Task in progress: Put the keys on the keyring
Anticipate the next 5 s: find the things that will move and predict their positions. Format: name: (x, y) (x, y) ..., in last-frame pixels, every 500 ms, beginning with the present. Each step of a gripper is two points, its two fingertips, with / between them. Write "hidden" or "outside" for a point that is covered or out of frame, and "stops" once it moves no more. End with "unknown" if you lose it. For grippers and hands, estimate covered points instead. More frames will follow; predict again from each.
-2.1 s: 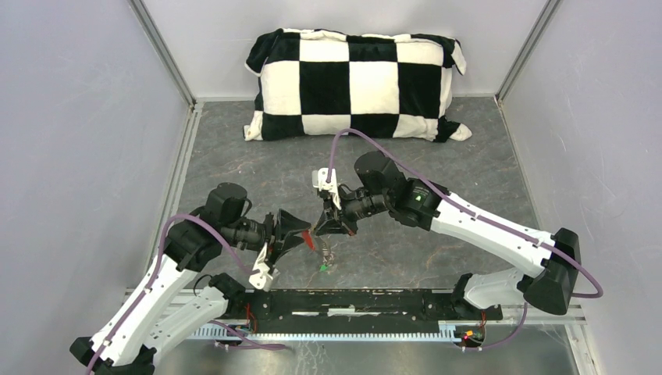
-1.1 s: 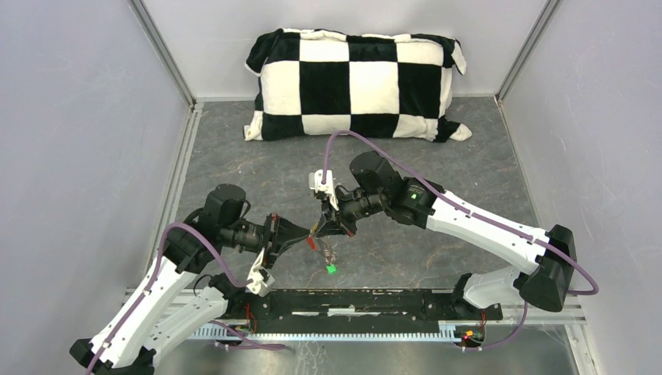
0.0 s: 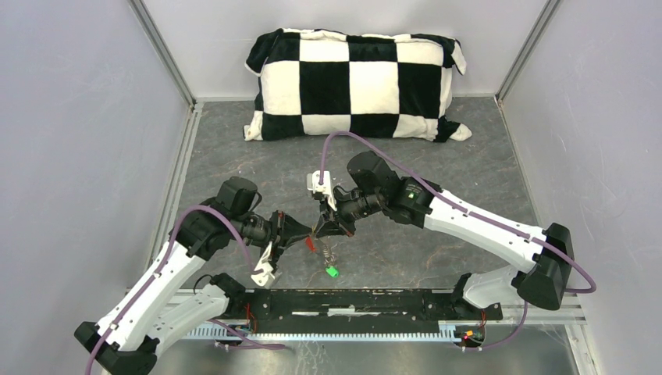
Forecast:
metal keyring with red handle: (318, 244) (318, 241) (316, 237) (316, 234) (322, 233) (324, 235) (321, 236) (319, 236) (319, 234) (323, 231) (322, 238)
key with green tag: (332, 270) (330, 265) (326, 261) (322, 258) (317, 255) (321, 264) (324, 266) (326, 268) (325, 264) (326, 261) (316, 263)
key with yellow tag: (314, 231) (313, 226) (309, 220) (306, 215) hidden hidden hidden hidden hidden hidden hidden
robot's left gripper: (311, 233)/(311, 233) (309, 231)/(309, 231) (309, 231)/(309, 231) (309, 226)/(309, 227) (310, 214)/(308, 227) (319, 213)/(318, 224) (317, 226)/(315, 236) (316, 221)/(314, 233) (317, 224)/(317, 229) stops
robot's right gripper: (315, 235)/(315, 235) (316, 229)/(316, 229) (317, 226)/(317, 226) (313, 219)/(313, 219) (323, 216)/(323, 216) (322, 225)/(322, 225) (321, 226)/(321, 226) (320, 227)/(320, 227) (320, 227)/(320, 227) (317, 231)/(318, 227) (311, 228)/(311, 212)

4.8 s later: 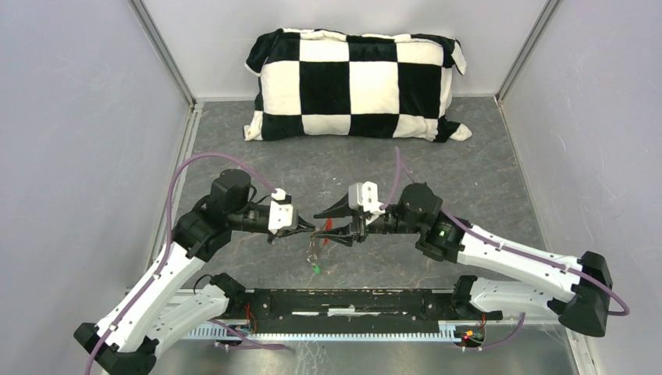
metal keyring with red handle: (322, 237) (322, 239) (320, 236) (317, 235) (327, 231) (319, 224) (326, 210) (330, 214) (329, 228) (328, 232) (334, 230)
key with green tag: (316, 268) (316, 254) (318, 258) (318, 266) hidden hidden (340, 220) hidden hidden (329, 236) hidden
robot's left gripper: (315, 229)/(315, 229) (314, 226)/(314, 226) (314, 226)/(314, 226) (313, 226)/(313, 226) (313, 216)/(313, 238) (321, 216)/(321, 230) (321, 215)/(321, 229) (323, 222)/(322, 235) (312, 214)/(313, 234) (318, 226)/(318, 235) (317, 237)/(317, 237)
robot's right gripper: (314, 232)/(314, 216) (315, 233)/(314, 221) (317, 227)/(317, 221) (315, 223)/(315, 223) (323, 219)/(323, 219) (316, 213)/(316, 213) (326, 202)/(326, 202) (326, 199)/(326, 199) (324, 217)/(324, 217) (316, 223)/(316, 223) (315, 224)/(315, 224)

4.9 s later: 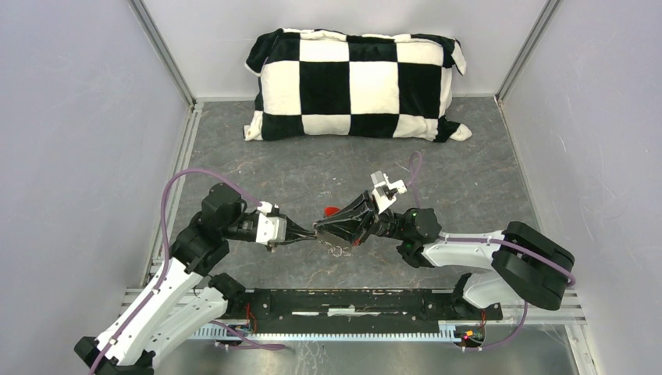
metal keyring with red handle: (334, 230) (331, 232) (325, 229) (322, 228) (322, 250) (316, 246) (316, 252) (315, 254) (316, 253) (322, 254) (321, 249)
key with green tag: hidden hidden (321, 249) (316, 250) (316, 280) (314, 268) (312, 274) (314, 277) (316, 276) (337, 280) (337, 278)
robot's left gripper: (317, 236)/(317, 236) (315, 235)/(315, 235) (312, 228)/(312, 228) (310, 225)/(310, 229) (314, 234)/(312, 249) (312, 244)/(310, 254) (314, 242)/(313, 248) (316, 243)/(316, 243) (315, 237)/(315, 237) (316, 232)/(311, 264) (319, 224)/(319, 256)
robot's right gripper: (315, 224)/(315, 224) (315, 227)/(315, 227) (313, 227)/(313, 227) (311, 229)/(311, 229) (311, 238)/(311, 238) (310, 237)/(310, 237) (309, 238)/(309, 238) (309, 238)/(309, 238) (309, 239)/(309, 239) (310, 225)/(310, 225) (311, 218)/(311, 218)

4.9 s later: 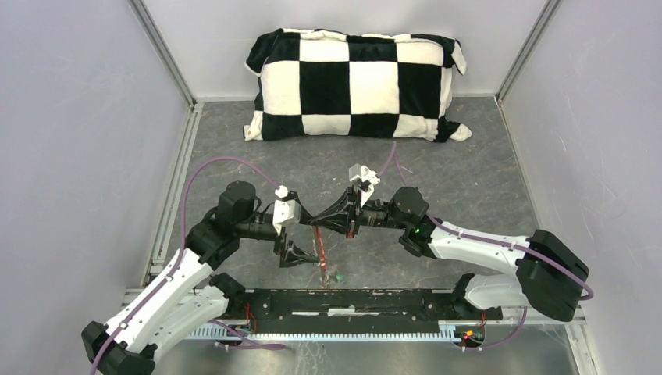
metal keyring with red handle: (322, 254) (316, 215) (315, 230) (315, 219) (313, 207) (310, 194) (324, 205) (340, 203) stops
key with green tag: (337, 278) hidden (317, 279) hidden hidden hidden (290, 193) (304, 195) stops
key with yellow tag: hidden hidden hidden hidden hidden hidden (330, 209) (364, 208) (372, 207) stops
robot's left gripper: (320, 226)/(319, 258) (300, 204)/(313, 232) (310, 219)/(317, 249) (317, 218)/(322, 240) (317, 219)/(317, 219) (305, 196)/(305, 196) (323, 205)/(323, 205) (344, 202)/(339, 228) (311, 186)/(318, 214) (251, 189)/(273, 202) (243, 187)/(268, 195)
robot's right gripper: (311, 220)/(311, 220) (313, 211)/(313, 211) (311, 206)/(311, 206) (310, 205)/(310, 205) (309, 210)/(311, 200) (345, 191)/(366, 173) (373, 200)/(398, 190) (381, 198)/(407, 190) (386, 192)/(414, 185) (432, 206)/(462, 208) (454, 186)/(485, 194)

